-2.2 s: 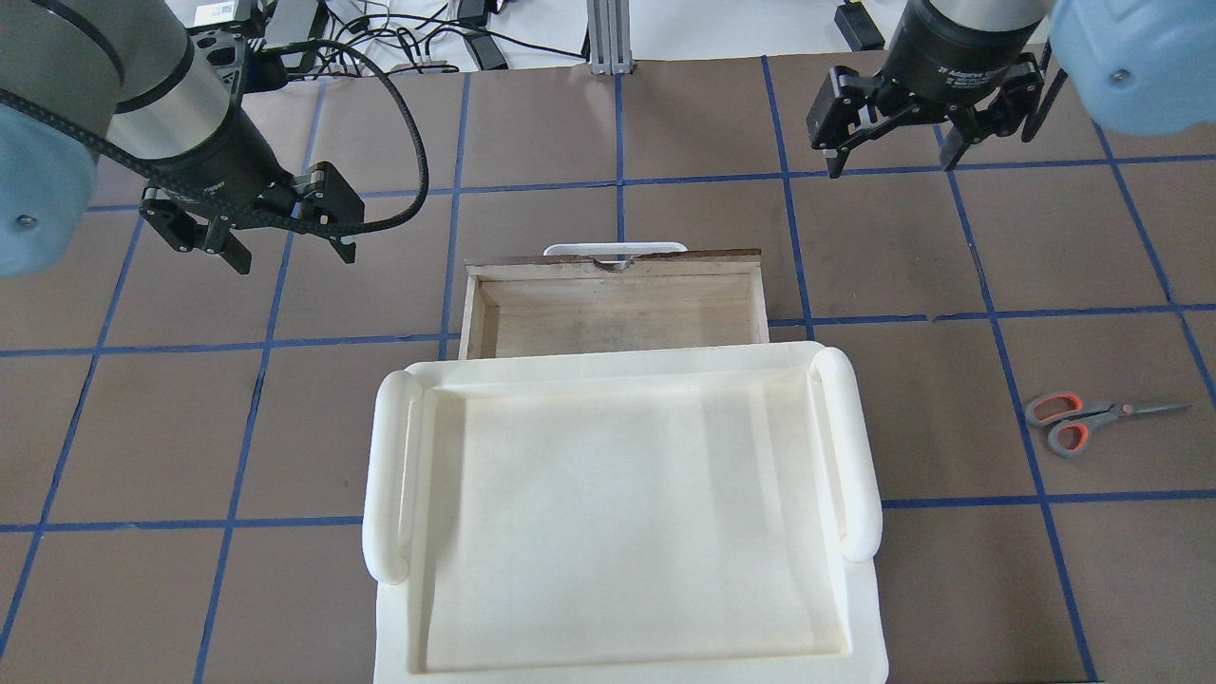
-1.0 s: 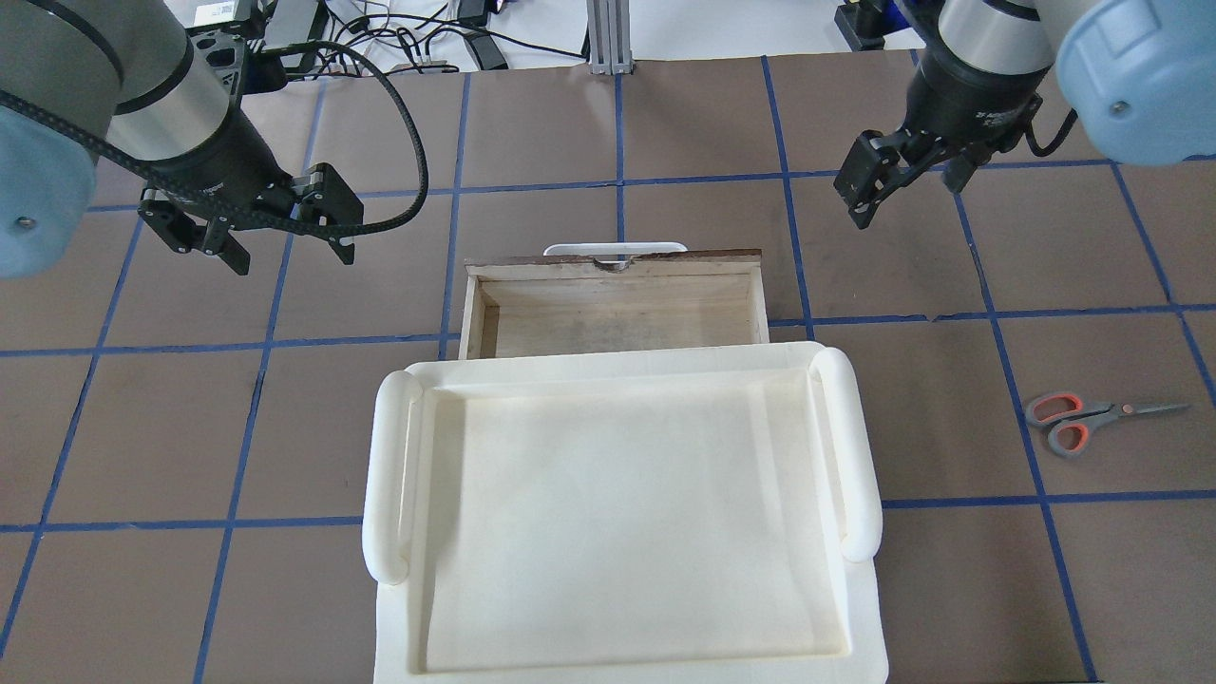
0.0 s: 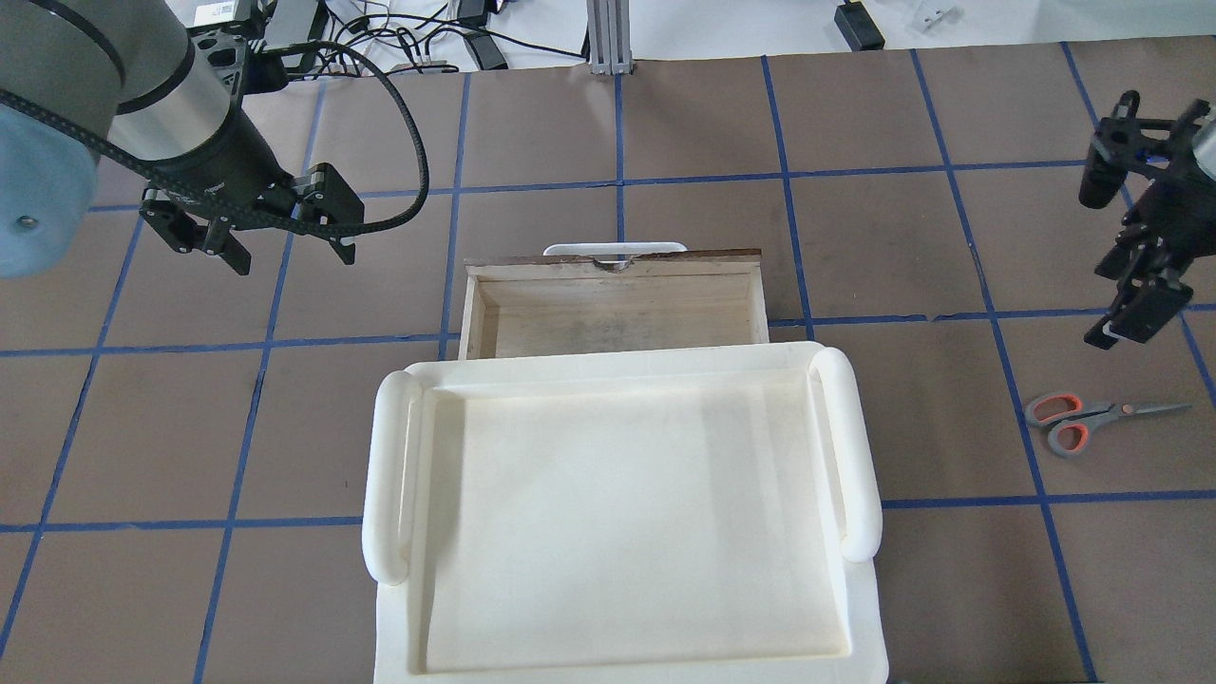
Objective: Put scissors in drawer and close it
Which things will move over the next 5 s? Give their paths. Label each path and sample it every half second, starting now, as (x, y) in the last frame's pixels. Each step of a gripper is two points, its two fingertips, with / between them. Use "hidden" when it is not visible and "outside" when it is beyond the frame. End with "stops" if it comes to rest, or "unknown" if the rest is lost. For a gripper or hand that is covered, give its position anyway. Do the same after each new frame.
orange and grey scissors: (1098, 418) (1098, 418) (1098, 418) (1098, 418) (1098, 418) (1098, 418) (1099, 416) (1100, 414) (1118, 373) (1131, 299) (1117, 227)
robot's right gripper: (1094, 341)/(1105, 278) (1142, 425)/(1125, 354) (1137, 435)/(1110, 367) (1125, 435)/(1094, 370) (1122, 436)/(1092, 377) (1119, 434)/(1095, 389) (1114, 425)/(1100, 399) (1115, 420)/(1103, 399) (1140, 390)/(1130, 368) (1172, 323)/(1162, 300) (1140, 232)/(1130, 208)

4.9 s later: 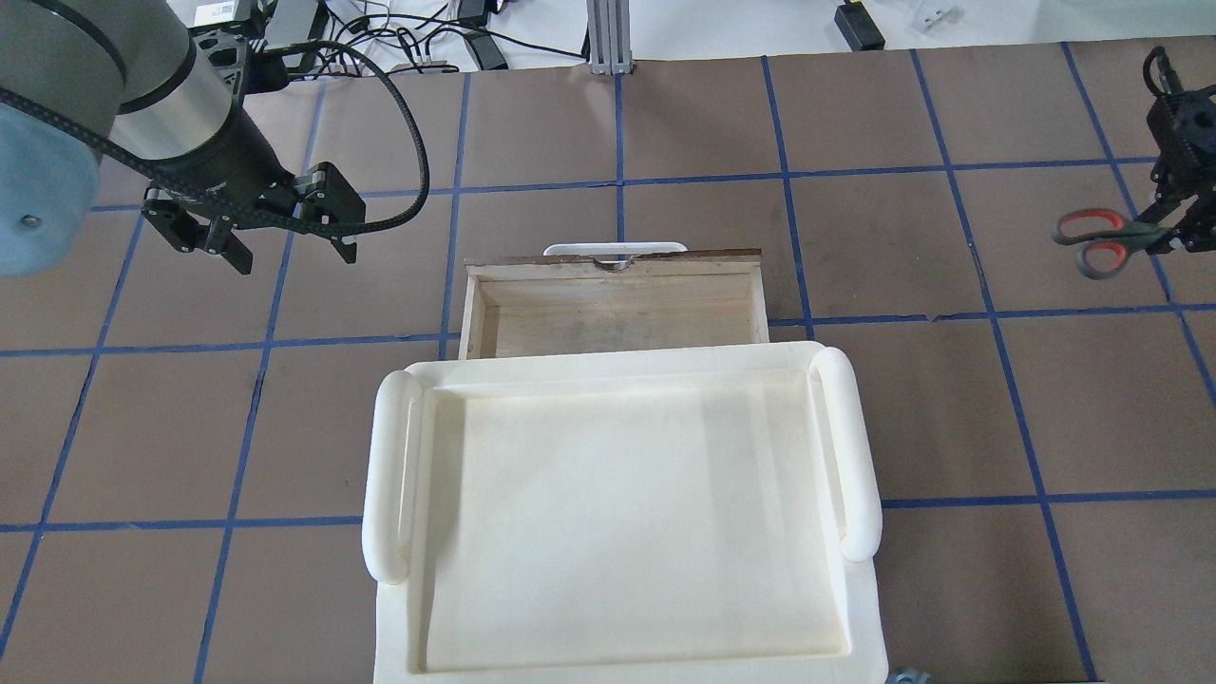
orange and grey scissors: (1142, 239) (1010, 192) (835, 215) (682, 279) (619, 316) (607, 325) (605, 332) (604, 337) (594, 343) stops
robot's right gripper: (1156, 250)/(1145, 226) (1023, 198)/(1015, 172) (843, 226)/(838, 200) (695, 289)/(692, 264) (627, 331)/(625, 306) (613, 338)/(611, 314) (613, 344)/(611, 321) (613, 349)/(612, 326) (603, 355)/(602, 332) (601, 365)/(599, 322) (597, 354)/(602, 281)

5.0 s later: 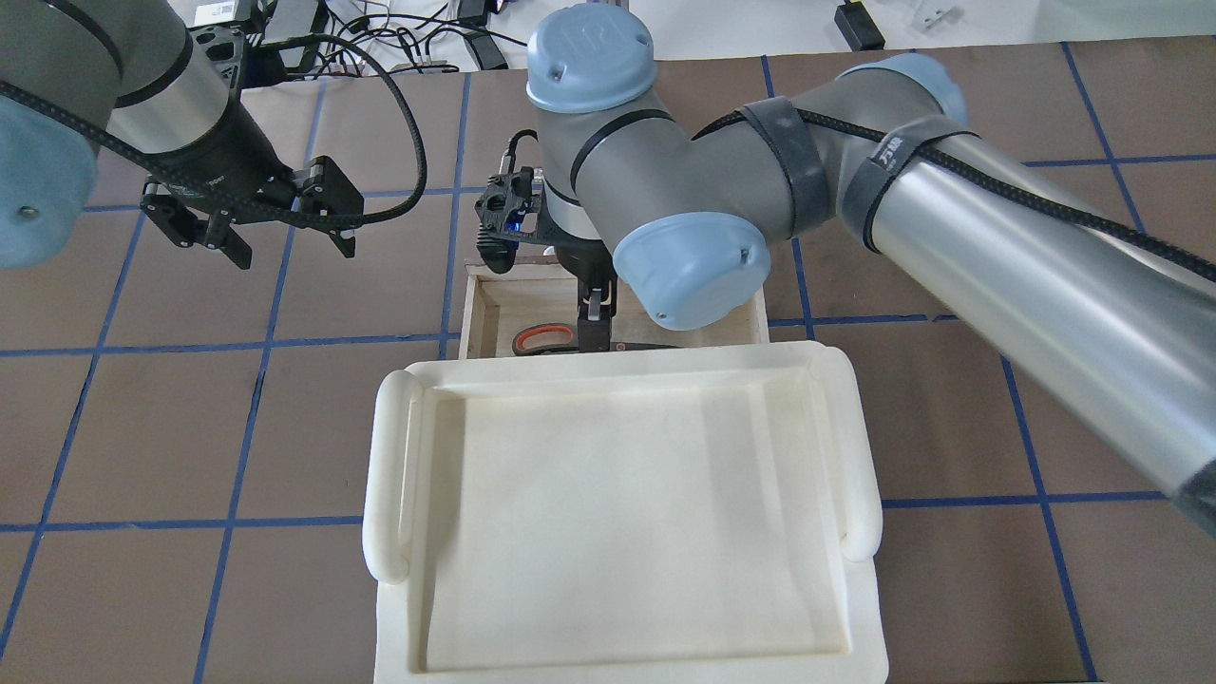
wooden drawer with white handle: (616, 331) (616, 331) (616, 331) (616, 331) (616, 331) (616, 331) (616, 331) (616, 331) (614, 335) (612, 344) (609, 355)
robot's left gripper: (251, 261)/(348, 250) (251, 247)/(346, 236) (271, 230)/(363, 220) (360, 199)/(443, 190) (455, 207)/(531, 191) (511, 228)/(581, 208) (527, 254)/(595, 235) (532, 271)/(600, 252) (535, 272)/(604, 253) (531, 282)/(601, 263) (527, 293)/(599, 275)
robot's right gripper: (598, 351)/(604, 278) (636, 306)/(659, 227) (754, 235)/(804, 159) (798, 205)/(876, 146) (797, 200)/(897, 166) (799, 217)/(910, 205) (803, 224)/(916, 219) (806, 216)/(917, 213) (831, 192)/(940, 193) (831, 167)/(939, 168) (831, 147)/(938, 146)

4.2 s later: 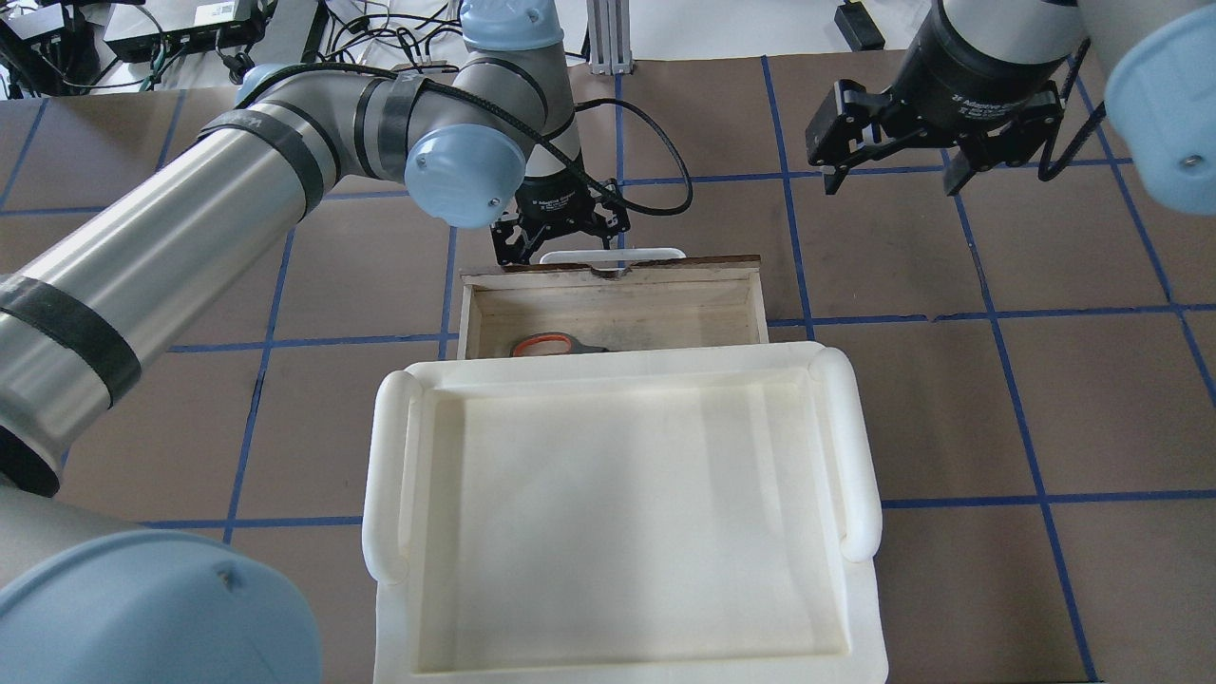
wooden drawer with white handle: (614, 338) (611, 349) (608, 359) (606, 371) (608, 386) (609, 402) (607, 418) (610, 433) hidden hidden hidden
robot's left gripper: (533, 276)/(603, 256) (530, 287)/(600, 269) (525, 298)/(596, 280) (520, 309)/(593, 292) (516, 323)/(590, 307) (516, 337)/(591, 323) (508, 348)/(586, 335) (503, 360)/(582, 347) (494, 373)/(575, 362) (490, 375)/(572, 364) (478, 348)/(559, 334)
robot's right gripper: (832, 185)/(942, 187) (831, 152)/(939, 151) (831, 146)/(939, 145) (832, 145)/(940, 145) (832, 146)/(940, 146) stops

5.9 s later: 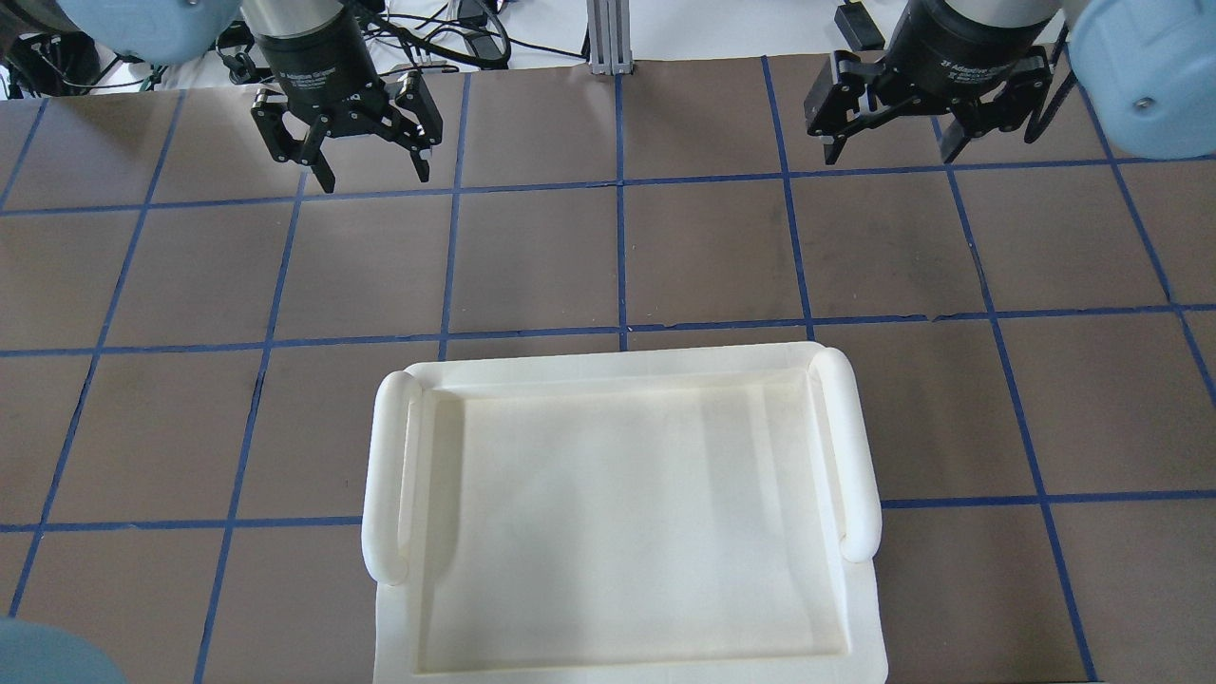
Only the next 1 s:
robot's left gripper: (335, 188)/(423, 178) (273, 146)/(366, 140) (272, 166)/(366, 159)

